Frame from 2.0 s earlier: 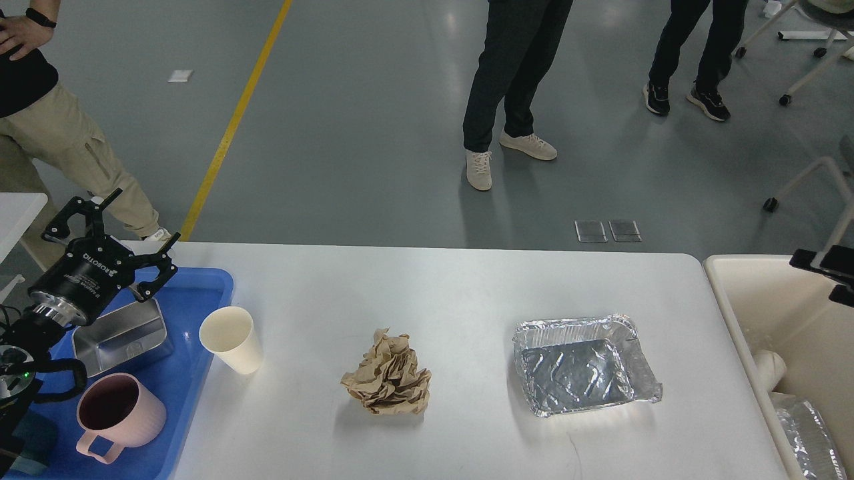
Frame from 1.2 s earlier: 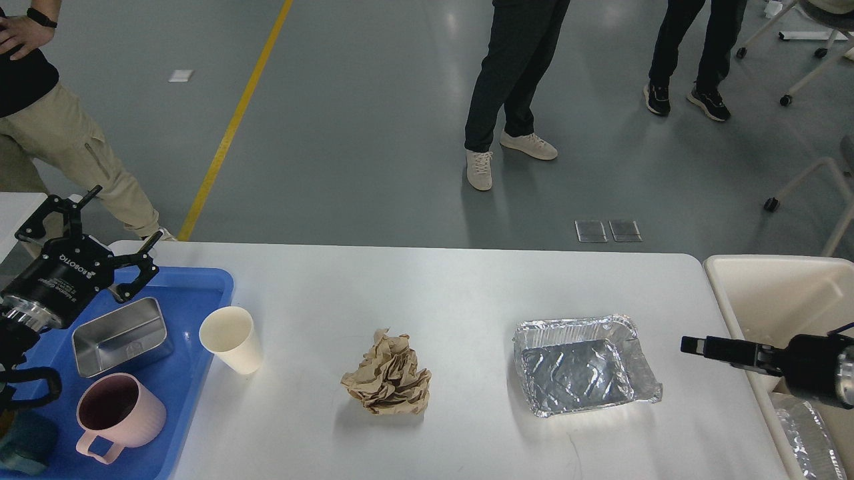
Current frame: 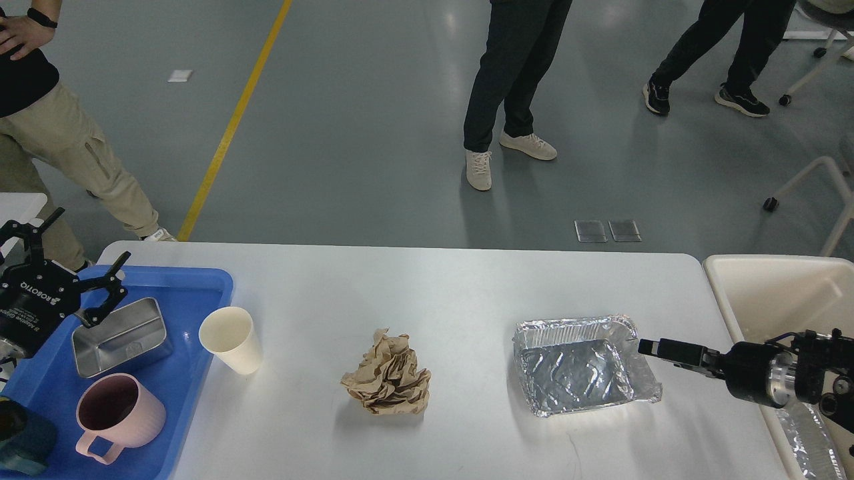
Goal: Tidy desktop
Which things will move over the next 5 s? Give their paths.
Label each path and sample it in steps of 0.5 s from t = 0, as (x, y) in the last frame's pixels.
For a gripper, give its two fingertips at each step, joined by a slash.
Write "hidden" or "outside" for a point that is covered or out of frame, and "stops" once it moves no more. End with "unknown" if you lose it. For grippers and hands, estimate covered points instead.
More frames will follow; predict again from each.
aluminum foil tray: (584, 364) (584, 364) (584, 364) (584, 364) (582, 364) (580, 364) (575, 364) (570, 364) (570, 364) (561, 362) (553, 388)
robot's left gripper: (71, 211)/(129, 251) (72, 219)/(130, 258) (70, 220)/(128, 259) (71, 221)/(129, 261) (80, 225)/(136, 264) stops
robot's right gripper: (634, 343)/(667, 355) (622, 344)/(655, 357) (618, 342)/(651, 355) (617, 342)/(650, 355) (610, 343)/(641, 356) (608, 350)/(640, 362) (593, 356)/(625, 368) (589, 359)/(622, 369) (585, 372)/(619, 378) (587, 383)/(600, 383) (595, 389)/(595, 389)

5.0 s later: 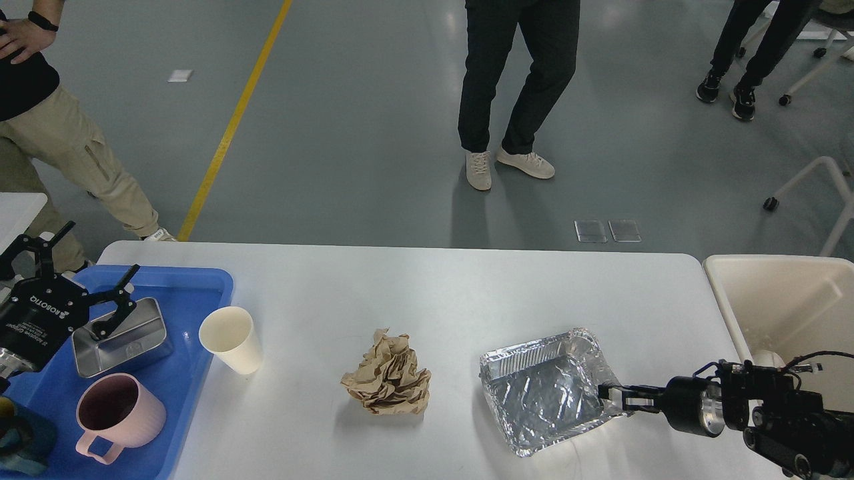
aluminum foil tray: (552, 391) (560, 387) (557, 329) (549, 282) (513, 268) (482, 277) (479, 277) (462, 269) (456, 258) stops
robot's left gripper: (81, 224)/(139, 264) (81, 225)/(138, 264) (88, 224)/(145, 263) (90, 223)/(145, 264) (92, 224)/(146, 265) (97, 225)/(149, 267) (74, 219)/(119, 267) (39, 223)/(41, 284) (61, 245)/(19, 289) (59, 222)/(21, 264) (62, 221)/(34, 268)
robot's right gripper: (595, 389)/(595, 389) (601, 383)/(601, 383) (618, 320)/(618, 320) (594, 283)/(594, 283) (561, 271)/(561, 271) (535, 281)/(535, 281) (531, 282)/(531, 282) (515, 274)/(515, 274) (509, 262)/(509, 262) stops

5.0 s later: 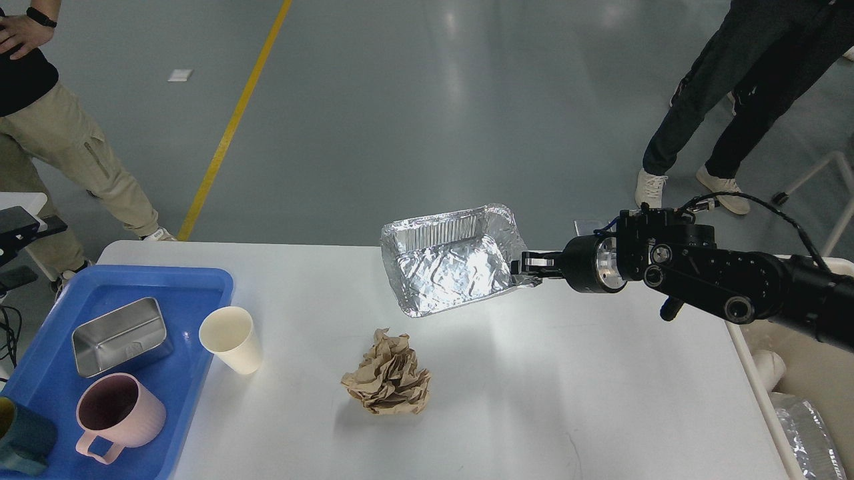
aluminum foil tray: (455, 260) (450, 257) (444, 255) (444, 255) (446, 256) (448, 258) (450, 263) (452, 272) (451, 278) (442, 282) (432, 280)
white paper cup: (232, 340) (232, 340) (232, 340) (232, 340) (233, 340) (235, 340) (233, 350) (190, 313) (155, 228) (192, 163) (325, 184)
robot's left gripper: (61, 222)/(33, 268) (98, 253)/(50, 274) (170, 307)/(121, 304) (213, 315)/(166, 307) (228, 321)/(186, 312) (224, 335)/(214, 332) (227, 342)/(226, 342) (185, 324)/(183, 324) (124, 214)/(122, 214) (182, 144)/(180, 144) (318, 163)/(316, 162)
robot's right gripper: (509, 266)/(509, 266) (502, 265)/(502, 265) (497, 261)/(497, 261) (497, 262)/(497, 262) (500, 262)/(500, 262) (500, 265)/(500, 265) (502, 270)/(502, 270) (505, 280)/(505, 280) (504, 286)/(504, 286) (494, 289)/(494, 289) (484, 286)/(484, 286)

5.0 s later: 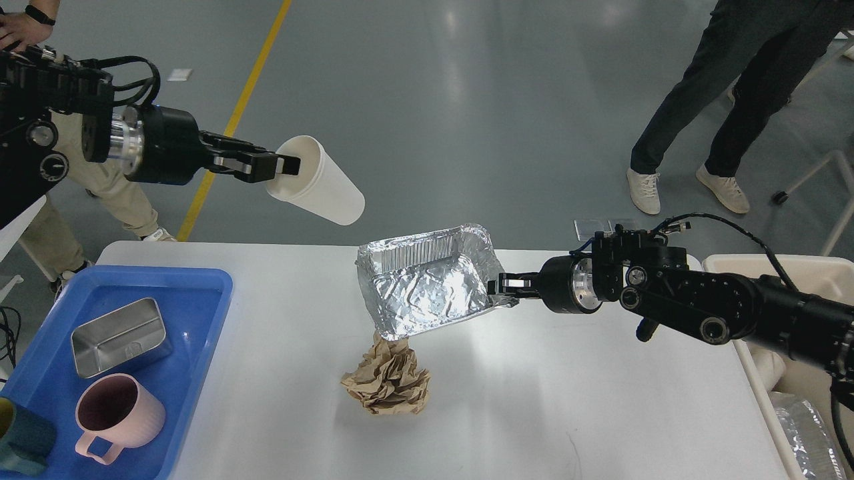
white paper cup: (316, 181) (409, 207) (444, 229) (448, 238) (452, 248) (455, 249) (456, 251) (467, 256) stops
robot's left gripper: (305, 161)/(303, 160) (414, 180)/(411, 179) (433, 222)/(430, 219) (428, 229)/(423, 226) (443, 217)/(417, 198) (445, 194)/(403, 178) (308, 204)/(265, 204) (153, 194)/(125, 232) (59, 241)/(25, 287) (72, 242)/(44, 292) (97, 242)/(64, 285)

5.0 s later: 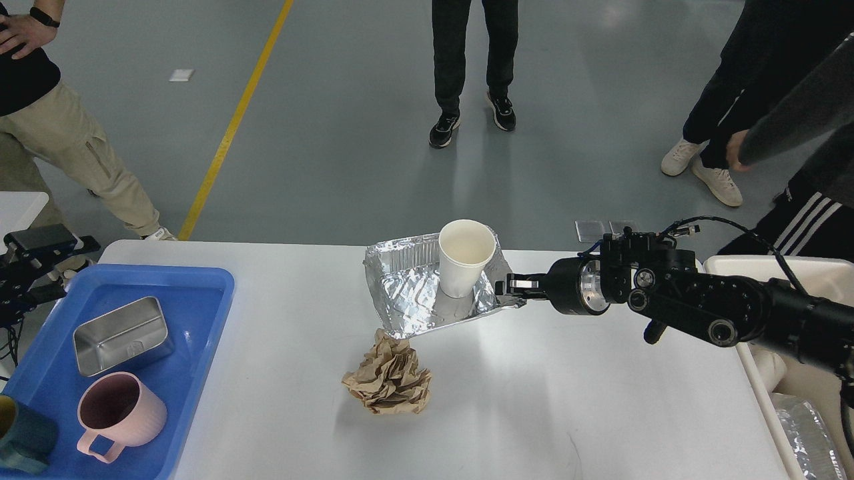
aluminum foil tray: (439, 281) (440, 276) (456, 270) (457, 265) (456, 261) (454, 261) (457, 261) (458, 264) stops
white paper cup: (464, 257) (467, 253) (483, 247) (486, 242) (486, 239) (483, 239) (488, 239) (490, 241) (491, 244) stops
crumpled brown paper: (387, 376) (387, 376) (387, 376) (387, 376) (388, 376) (395, 375) (402, 370) (403, 357) (360, 370) (297, 369) (234, 342)
robot's left gripper: (96, 242)/(64, 285) (197, 243)/(153, 248) (278, 285)/(237, 269) (343, 357)/(314, 320) (363, 384)/(341, 342) (367, 381)/(346, 342) (366, 370)/(362, 363) (362, 376)/(362, 376) (322, 389)/(322, 388) (238, 402)/(238, 401) (180, 354)/(179, 353)
robot's right gripper: (493, 286)/(493, 286) (494, 282)/(494, 282) (507, 277)/(507, 277) (510, 272)/(510, 272) (508, 268)/(508, 268) (506, 268)/(506, 268) (510, 269)/(510, 269) (510, 271)/(510, 271) stops

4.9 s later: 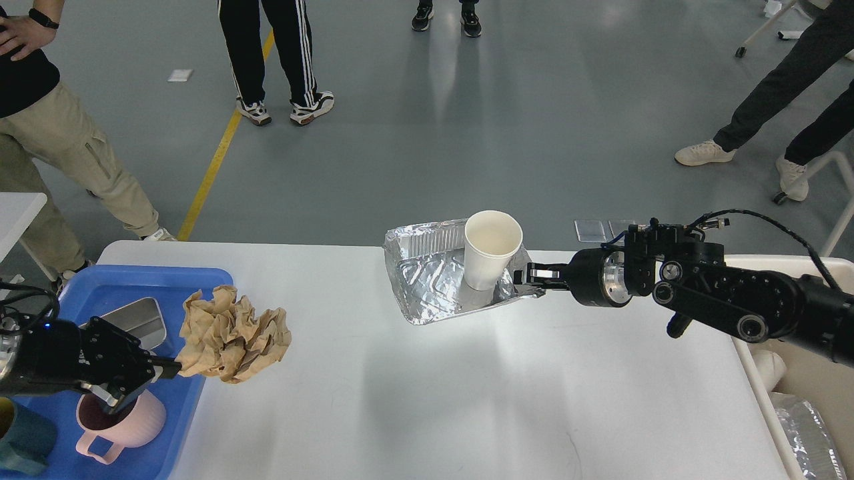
crumpled brown paper: (232, 336) (240, 360) (246, 377) stops
robot's left gripper: (185, 370)/(184, 368) (191, 279)/(190, 279) (198, 276)/(192, 272) (171, 164)/(135, 183) (146, 173)/(123, 212) (222, 254)/(191, 288) (176, 280)/(129, 301) (103, 289)/(48, 312) (108, 280)/(55, 304) (174, 303)/(121, 297) (243, 346)/(199, 328)

